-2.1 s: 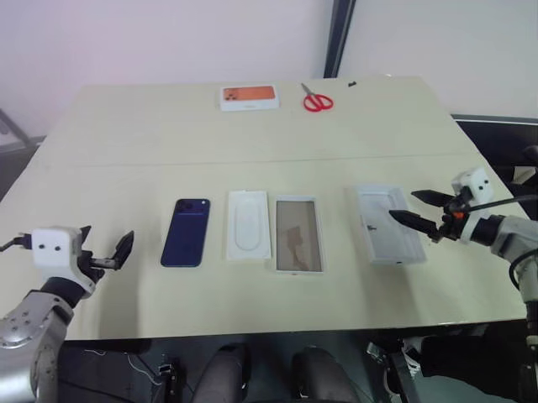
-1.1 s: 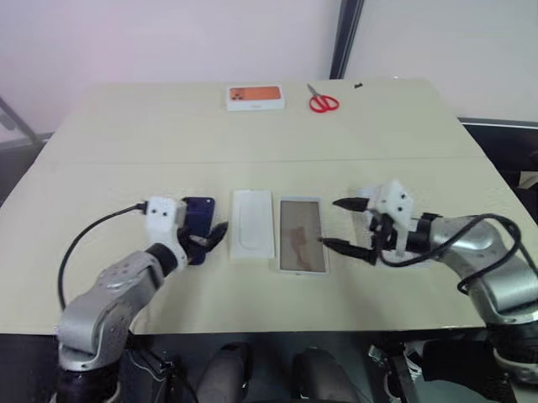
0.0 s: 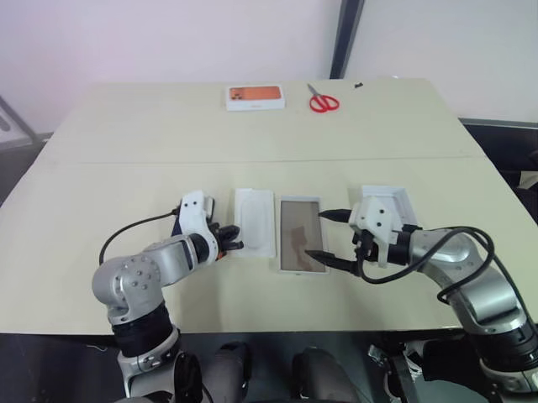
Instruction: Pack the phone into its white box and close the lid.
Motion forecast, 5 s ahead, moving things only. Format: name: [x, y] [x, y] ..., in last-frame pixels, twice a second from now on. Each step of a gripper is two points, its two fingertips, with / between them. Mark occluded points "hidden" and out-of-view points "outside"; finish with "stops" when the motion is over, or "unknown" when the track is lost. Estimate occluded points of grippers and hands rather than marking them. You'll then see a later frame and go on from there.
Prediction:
white insert tray: [254, 223] [266, 206] [291, 217] [298, 228] [299, 229] [301, 232] [303, 234] [303, 234] [303, 234] [303, 234] [288, 231]
white box base with brown interior: [301, 235] [301, 235] [301, 235] [301, 235] [301, 235] [301, 235] [301, 235] [301, 235] [301, 235] [301, 235] [288, 232]
left gripper: [239, 228]/[244, 245] [250, 210]/[250, 228] [281, 214]/[277, 224] [253, 222]/[265, 228] [202, 228]/[232, 238] [208, 239]/[230, 265] [213, 242]/[233, 270] [219, 247]/[239, 276] [222, 252]/[241, 283] [225, 258]/[243, 290] [212, 259]/[232, 290]
right gripper: [319, 214]/[304, 251] [335, 209]/[319, 243] [346, 206]/[329, 237] [327, 207]/[318, 227] [301, 210]/[302, 213] [299, 212]/[301, 216] [296, 228]/[298, 230] [288, 220]/[290, 222] [296, 242]/[297, 253] [304, 263]/[305, 284] [291, 266]/[291, 273]

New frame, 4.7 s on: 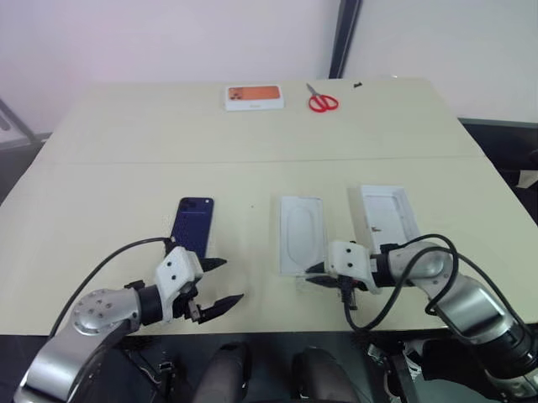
dark blue phone: [188, 232] [188, 232] [188, 232] [186, 232] [185, 233] [195, 232] [202, 231] [202, 230] [201, 231] [206, 229] [228, 224]
white insert tray: [303, 235] [278, 228] [266, 227] stops
white box base with brown interior: [303, 236] [278, 230] [267, 229] stops
left gripper: [227, 261]/[244, 295] [202, 257]/[224, 286] [179, 246]/[206, 273] [152, 230]/[183, 241] [172, 224]/[172, 229] [204, 225]/[186, 233] [210, 226]/[199, 234] [209, 228]/[202, 236] [208, 230]/[203, 236] [208, 229]/[204, 235] [226, 224]/[222, 230]
right gripper: [305, 271]/[305, 280] [282, 263]/[281, 269] [265, 239]/[263, 256] [237, 217]/[237, 230] [208, 223]/[209, 227] [207, 230]/[209, 234] [214, 231]/[215, 235] [214, 232]/[214, 236] [213, 233]/[214, 237] [233, 221]/[235, 225] [266, 214]/[268, 217]

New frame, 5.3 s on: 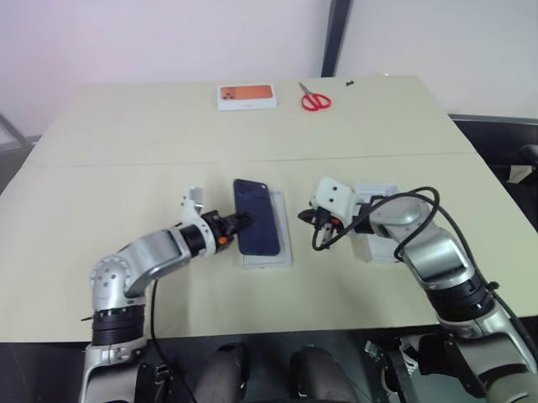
dark blue phone: [256, 217] [267, 225] [266, 224] [263, 226] [264, 228] [285, 232] [306, 236] [335, 246] stops
white box base with brown interior: [266, 229] [266, 229] [266, 229] [266, 229] [266, 229] [286, 233] [307, 238] [335, 248] stops
left gripper: [253, 217]/[250, 222] [265, 222]/[261, 228] [265, 219]/[259, 226] [254, 216]/[242, 223] [203, 223]/[200, 228] [243, 231]/[240, 235] [282, 239]/[281, 243] [310, 249]/[308, 252] [308, 245]/[307, 248] [298, 246]/[296, 249] [293, 244]/[291, 246]
right gripper: [298, 215]/[299, 217] [305, 229]/[306, 232] [300, 236]/[301, 238] [301, 233]/[302, 235] [304, 222]/[305, 224] [314, 230]/[315, 233] [323, 238]/[324, 242] [351, 244]/[353, 248] [358, 236]/[358, 243] [367, 231]/[367, 240] [369, 225]/[373, 229]

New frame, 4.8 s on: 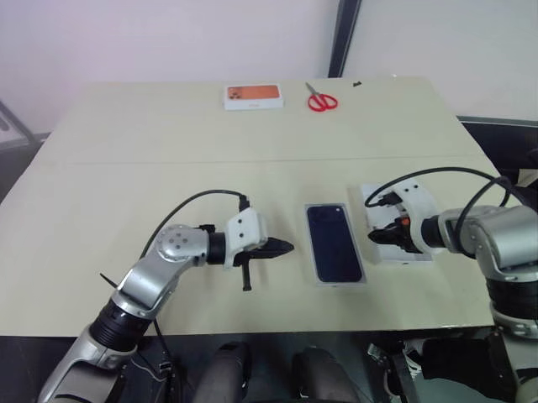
white box lid with blue phone picture: [396, 223] [361, 205] [280, 212] [297, 235] [313, 239] [328, 242] [333, 241] [338, 240] stops
left gripper: [294, 246]/[293, 249] [282, 231]/[281, 233] [254, 192]/[253, 196] [282, 222]/[280, 225] [278, 230]/[277, 233] [288, 242]/[286, 244] [301, 243]/[300, 245] [308, 241]/[306, 243] [311, 240]/[309, 243] [310, 239]/[309, 241] [322, 222]/[320, 225]
right gripper: [368, 235]/[374, 238] [351, 217]/[354, 220] [281, 221]/[285, 226] [299, 220]/[303, 225] [330, 223]/[333, 227] [351, 226]/[353, 228] [354, 228]/[355, 230] [359, 229]/[360, 232] [362, 231]/[364, 234] [365, 230]/[367, 233] [361, 256]/[363, 259]

